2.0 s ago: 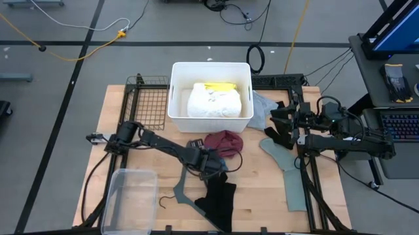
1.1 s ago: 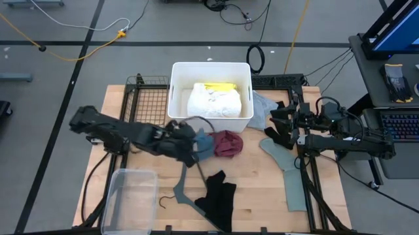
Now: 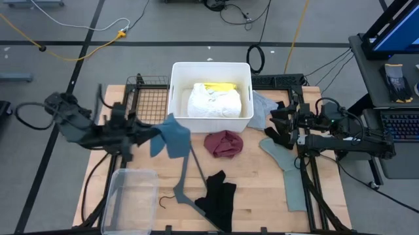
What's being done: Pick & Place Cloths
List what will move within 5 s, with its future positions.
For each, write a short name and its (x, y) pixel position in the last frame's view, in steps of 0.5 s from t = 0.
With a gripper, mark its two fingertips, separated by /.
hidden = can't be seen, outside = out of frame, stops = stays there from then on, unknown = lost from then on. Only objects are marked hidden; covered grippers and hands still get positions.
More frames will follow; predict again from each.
blue sock: (172, 138) (155, 155) (141, 166) (126, 176) (123, 187) (133, 197) (137, 197) stops
robot's left gripper: (163, 128)/(163, 128) (147, 145)/(147, 145) (133, 167)/(133, 167) (113, 181)/(113, 181) (115, 188)/(115, 188) (115, 192)/(115, 192) (122, 191)/(122, 191) (127, 194)/(128, 195) (131, 197)/(131, 197) (127, 196)/(134, 198) (135, 189)/(141, 191)

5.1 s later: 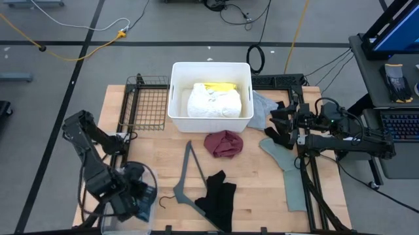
robot's left gripper: (140, 185)/(146, 188) (172, 177)/(173, 177) (194, 167)/(194, 167) (199, 158)/(199, 158) (201, 156)/(201, 156) (200, 150)/(200, 150) (202, 145)/(202, 146) stops
robot's right gripper: (269, 118)/(269, 112) (269, 118)/(269, 112) (269, 119)/(269, 113) (266, 127)/(267, 121) (267, 131)/(269, 126) (280, 132)/(284, 128) (282, 127)/(288, 122) (281, 127)/(292, 120) (280, 132)/(291, 127) (277, 134)/(288, 130) (279, 135)/(290, 132)

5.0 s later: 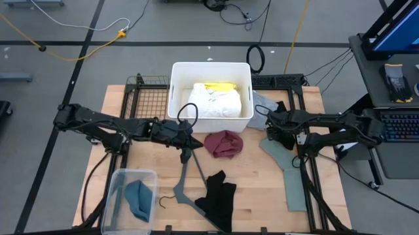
black sock: (281, 129) (282, 128) (283, 123) (279, 115) (258, 120) (231, 138) (214, 136) (207, 133) (206, 133) (208, 140) (207, 149)
robot's left gripper: (203, 145)/(203, 145) (203, 149)/(203, 149) (204, 149)/(204, 150) (208, 143)/(209, 146) (211, 132)/(212, 139) (210, 128)/(210, 139) (208, 136)/(206, 148) (210, 134)/(208, 145) (210, 135)/(210, 136) (208, 138)/(208, 138) (199, 144)/(199, 144)
robot's right gripper: (279, 135)/(290, 132) (283, 134)/(285, 134) (288, 128)/(288, 128) (285, 114)/(285, 114) (261, 116)/(261, 116) (234, 136)/(234, 136) (215, 133)/(215, 133) (204, 130)/(204, 130) (205, 135)/(204, 135) (211, 145)/(210, 144) (218, 151)/(215, 146)

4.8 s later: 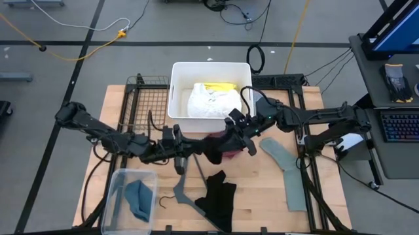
black sock: (211, 148) (202, 152) (163, 150) (143, 133) (122, 157) (113, 171) (117, 198) (115, 194) (110, 208) (110, 194) (112, 186)
robot's left gripper: (204, 143)/(204, 143) (190, 146)/(190, 146) (162, 138)/(162, 138) (133, 127)/(133, 127) (106, 139)/(106, 139) (96, 166)/(96, 166) (94, 186)/(94, 186) (82, 193)/(82, 193) (81, 206)/(81, 206) (81, 195)/(81, 195) (87, 178)/(87, 178)
robot's right gripper: (217, 150)/(215, 146) (218, 151)/(215, 146) (218, 151)/(215, 146) (218, 152)/(215, 147) (219, 153)/(215, 147) (219, 152)/(215, 147) (219, 152)/(215, 147) (220, 161)/(217, 155) (222, 166)/(218, 161) stops

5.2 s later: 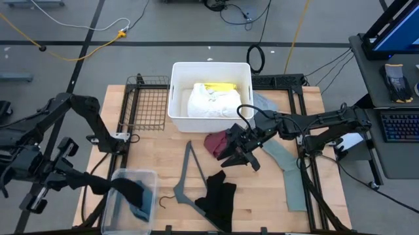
black sock: (113, 187) (122, 186) (130, 185) (131, 189) (134, 193) (136, 197) stops
robot's left gripper: (87, 178)/(87, 178) (109, 174)/(109, 174) (119, 180)/(119, 180) (121, 180)/(121, 180) (129, 186)/(129, 187) (135, 193)/(137, 194) (130, 198)/(140, 202) (143, 187)/(150, 191) (158, 158)/(163, 165) (160, 137)/(166, 148) (162, 133)/(169, 143)
robot's right gripper: (221, 166)/(218, 160) (221, 165)/(217, 159) (220, 164)/(216, 158) (220, 164)/(216, 158) (220, 164)/(216, 158) (221, 165)/(218, 159) (229, 163)/(228, 157) (259, 153)/(260, 147) (273, 151)/(276, 144) (274, 150)/(278, 144) (275, 150)/(280, 145)

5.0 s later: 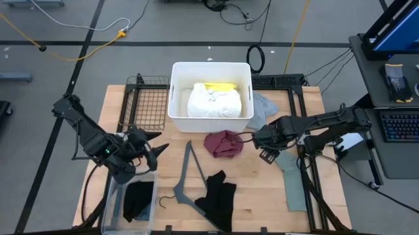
pale green sock: (288, 171) (288, 171) (288, 171) (288, 171) (288, 171) (288, 172) (286, 175) (273, 173) (233, 149) (225, 128) (206, 116)
robot's left gripper: (162, 133)/(169, 143) (165, 129)/(173, 139) (168, 128)/(175, 138) (168, 128)/(175, 139) (171, 129)/(178, 140) (178, 131)/(180, 142) (178, 139)/(178, 149) (177, 136)/(178, 146) (179, 133)/(179, 142) (177, 120)/(175, 129) (189, 122)/(187, 133)
robot's right gripper: (275, 150)/(280, 145) (280, 152)/(284, 147) (279, 157)/(283, 152) (273, 156)/(278, 152) (275, 158)/(280, 154) (279, 158)/(282, 156) (277, 158)/(277, 158) (260, 165)/(260, 165) (237, 151)/(237, 151) (228, 121)/(227, 121) (206, 113)/(206, 113)

